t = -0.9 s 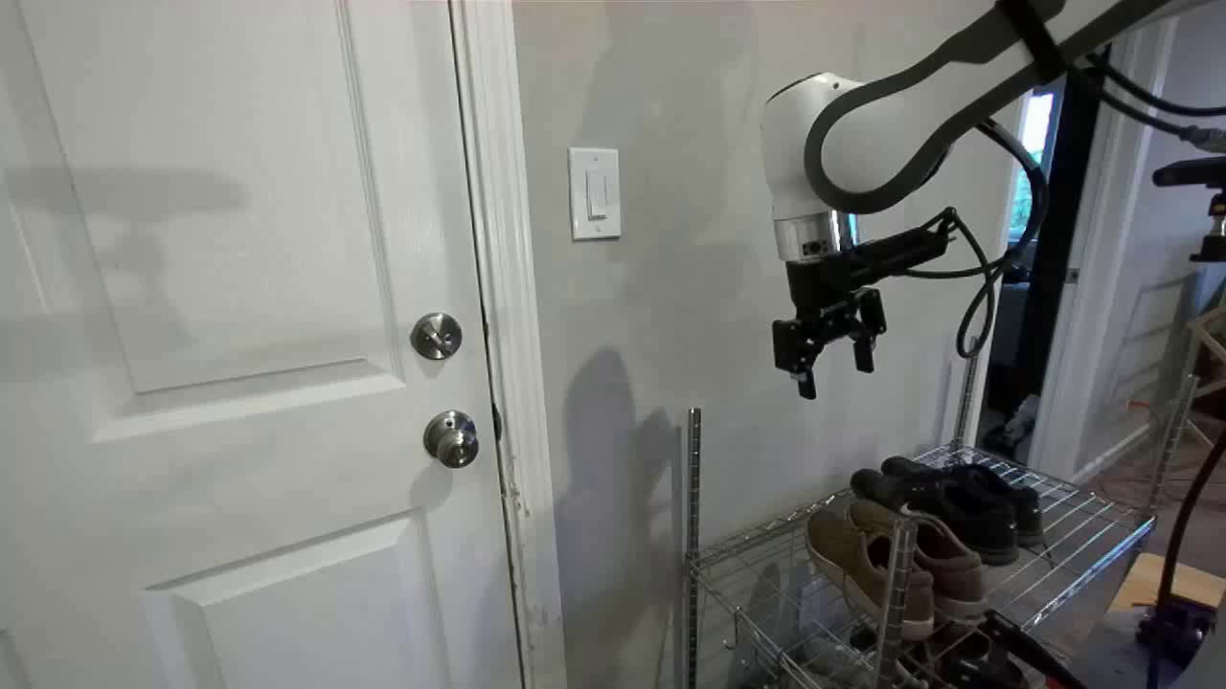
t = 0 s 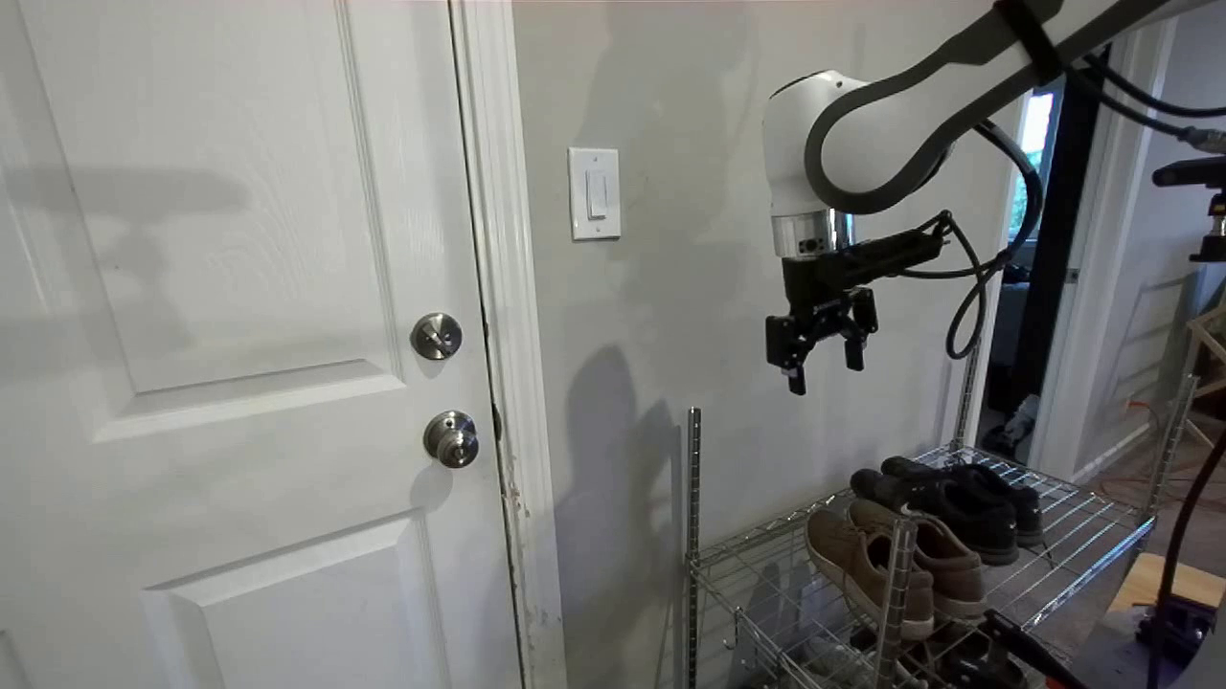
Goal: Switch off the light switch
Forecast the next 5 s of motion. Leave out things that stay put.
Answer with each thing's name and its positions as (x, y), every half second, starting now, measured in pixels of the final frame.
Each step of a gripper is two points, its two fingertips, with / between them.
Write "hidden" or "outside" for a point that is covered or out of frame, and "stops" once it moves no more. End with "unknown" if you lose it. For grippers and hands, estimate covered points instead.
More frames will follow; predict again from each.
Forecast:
black robot gripper: (799, 392)/(856, 367) (748, 374)/(802, 357) (705, 350)/(739, 337) (682, 318)/(703, 311) (658, 286)/(666, 285) (639, 269)/(645, 267) (626, 249)/(632, 248) (616, 232)/(622, 230) (607, 220)/(613, 218) stops

